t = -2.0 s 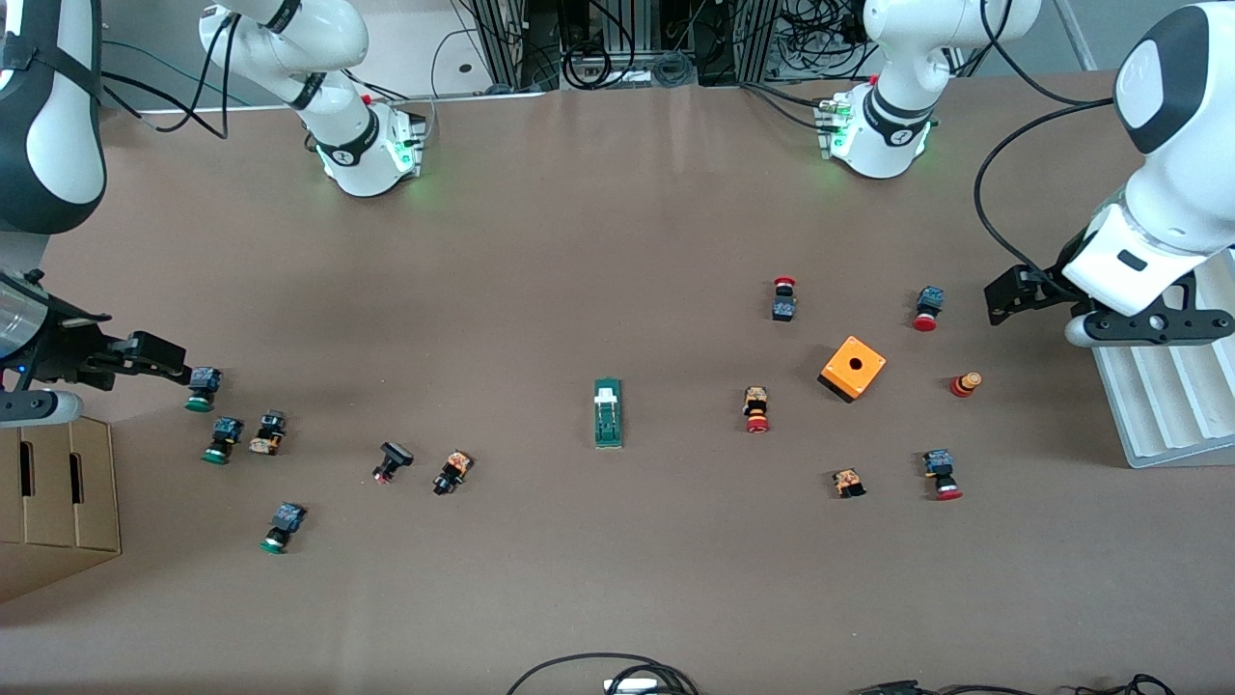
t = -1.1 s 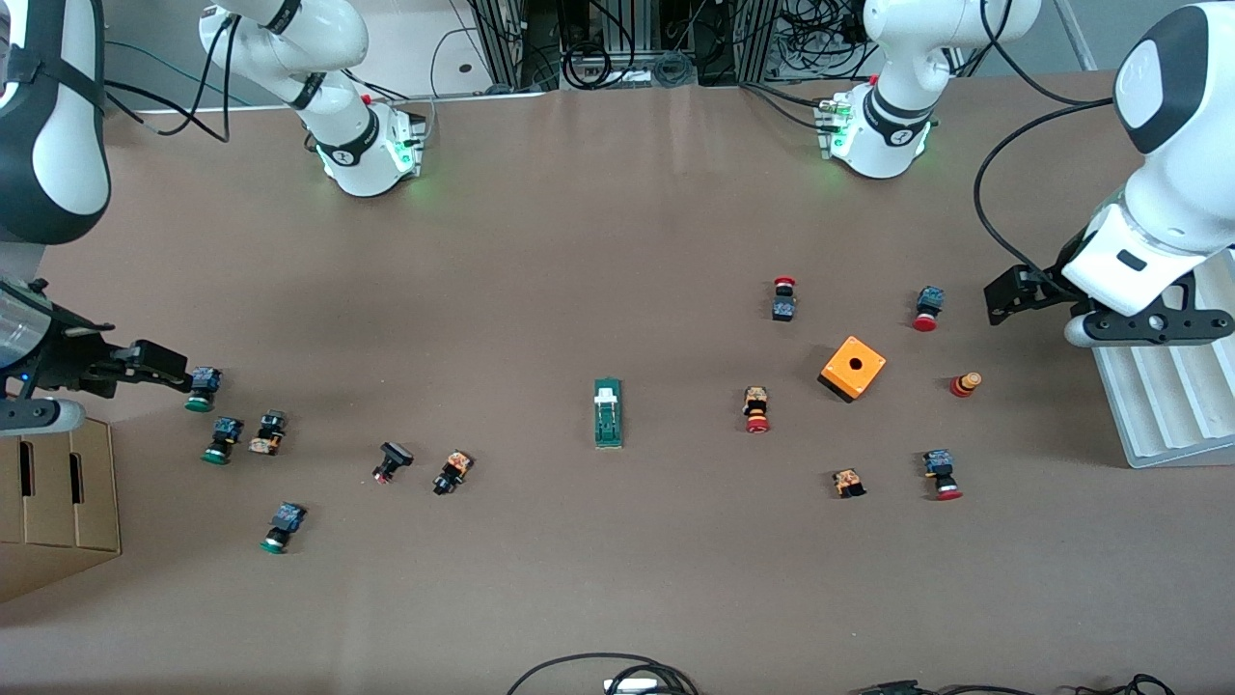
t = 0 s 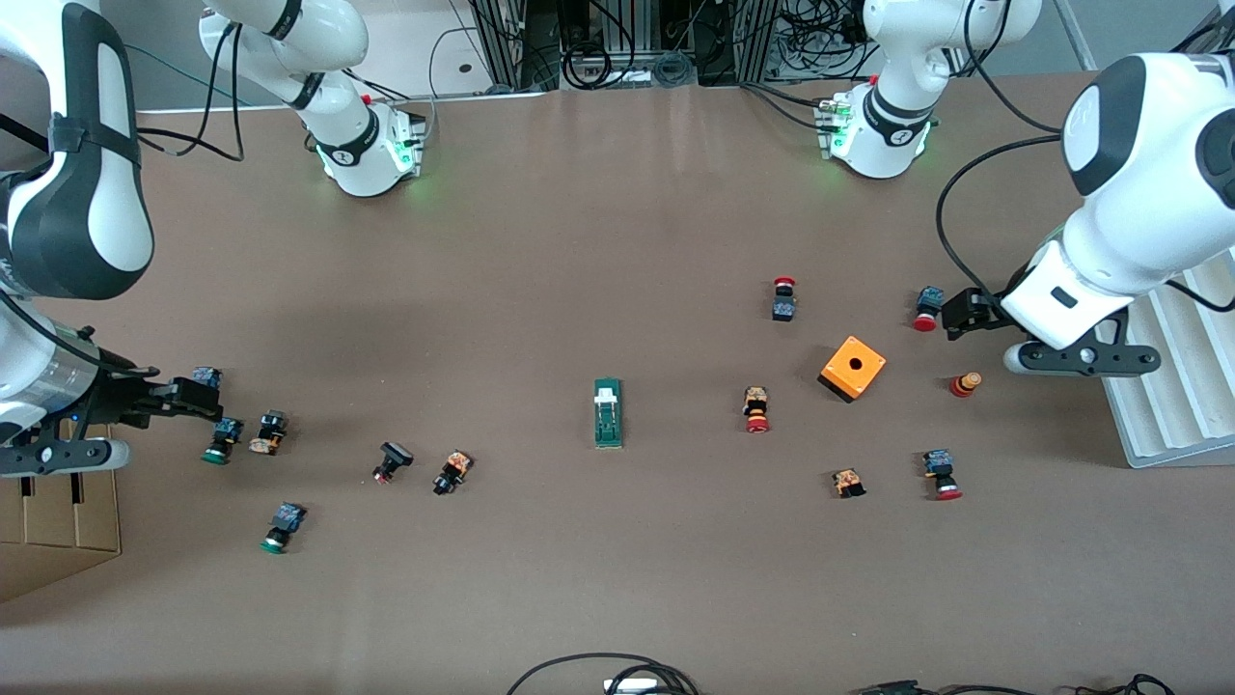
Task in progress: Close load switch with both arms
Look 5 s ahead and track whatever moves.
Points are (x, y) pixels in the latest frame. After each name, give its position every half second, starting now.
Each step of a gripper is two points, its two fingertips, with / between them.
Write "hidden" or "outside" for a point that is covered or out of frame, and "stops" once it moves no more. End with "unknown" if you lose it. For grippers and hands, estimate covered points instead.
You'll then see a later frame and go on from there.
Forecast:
robot's left gripper: (954, 333)/(1027, 335) (875, 326)/(947, 319) (780, 302)/(846, 288) (691, 308)/(753, 293) (640, 322)/(697, 309) (610, 338)/(662, 322) (590, 353)/(640, 339) (579, 355)/(627, 346) (579, 361)/(626, 355) (588, 373)/(636, 368) (590, 384)/(636, 379)
robot's right gripper: (150, 422)/(217, 417) (187, 444)/(254, 435) (228, 469)/(293, 458) (246, 479)/(309, 467) (262, 496)/(324, 483) (261, 502)/(323, 482) (289, 506)/(349, 478) (314, 508)/(372, 475) (325, 520)/(382, 481) (344, 524)/(398, 484) (402, 513)/(439, 462)

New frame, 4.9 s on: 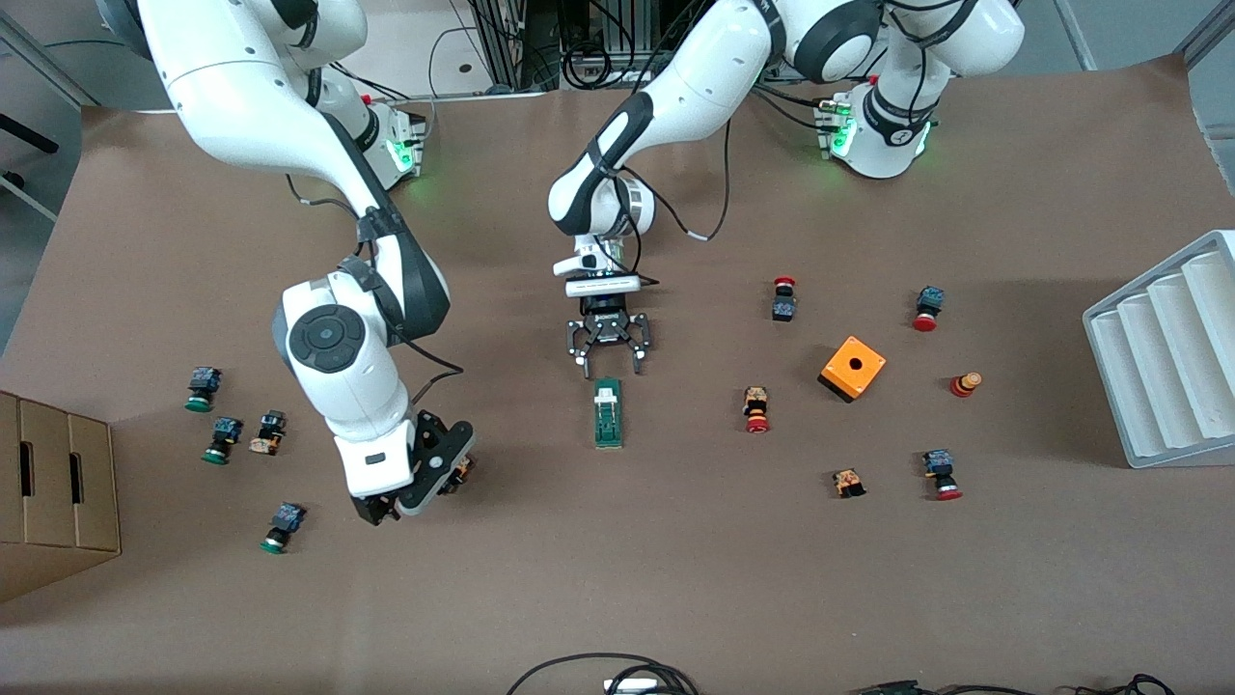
robot's right gripper: (394, 515)/(434, 465) (446, 496)/(475, 445) (479, 482)/(503, 430) (493, 477)/(510, 426) (519, 463)/(533, 413) (538, 452)/(548, 403) (570, 440)/(579, 393) (583, 438)/(593, 393) (589, 432)/(599, 387) stops

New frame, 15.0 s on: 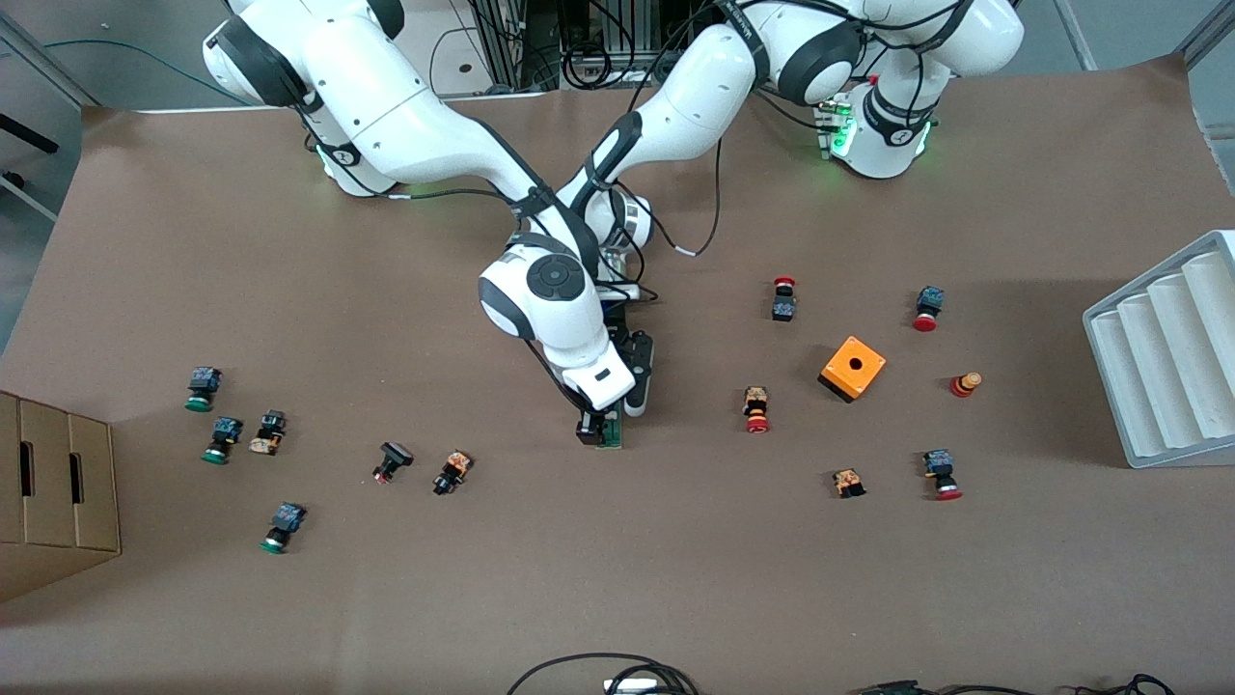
robot's right gripper: (600, 442)/(606, 413) (601, 445)/(606, 416) (599, 447)/(605, 418) (599, 448)/(605, 418) (600, 452)/(607, 423) (601, 455)/(608, 426) (602, 460)/(608, 431) (601, 464)/(608, 435) stops

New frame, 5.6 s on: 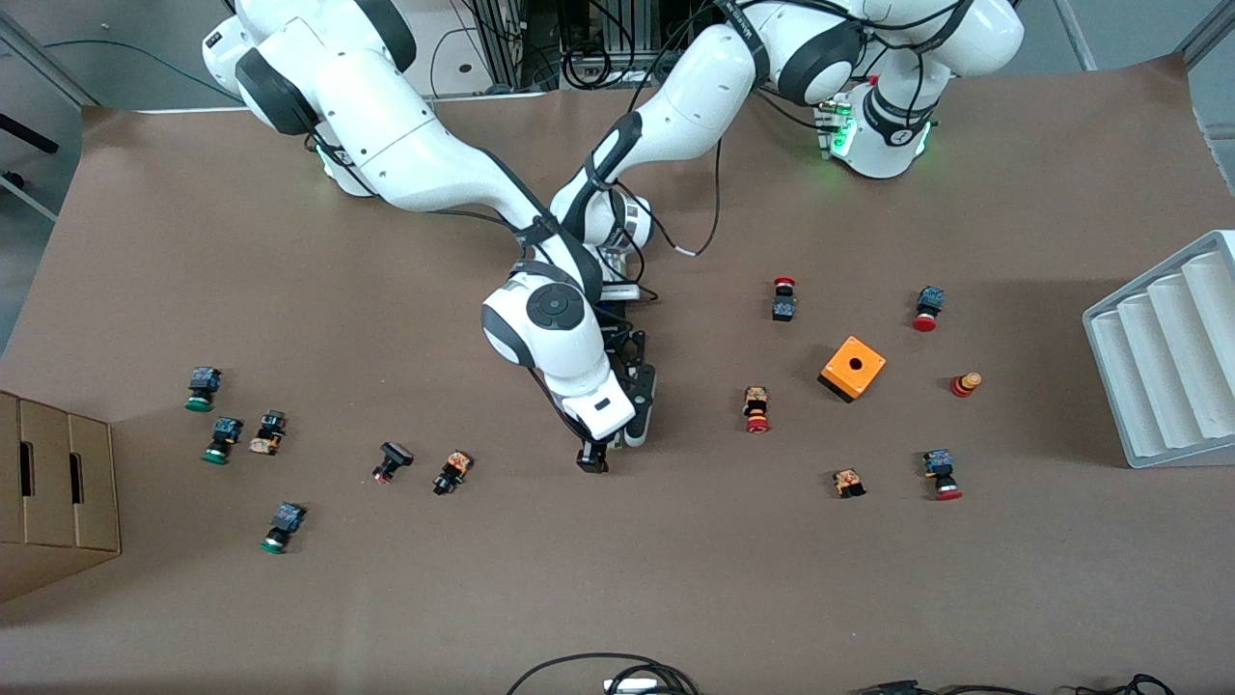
robot's left gripper: (592, 395)/(628, 393) (592, 395)/(628, 393) (592, 395)/(628, 393) (592, 395)/(628, 393) (592, 395)/(628, 393) (591, 394)/(628, 392) (587, 394)/(627, 392) (571, 385)/(620, 382) (568, 380)/(617, 374) (573, 379)/(623, 372) (584, 373)/(634, 369)
robot's right gripper: (602, 470)/(609, 442) (603, 471)/(610, 443) (604, 479)/(613, 441) (582, 493)/(598, 444) (548, 495)/(573, 443) (490, 505)/(528, 451) (412, 482)/(467, 433) (323, 461)/(393, 433) (224, 445)/(294, 429) (150, 413)/(222, 405) (87, 391)/(161, 388)

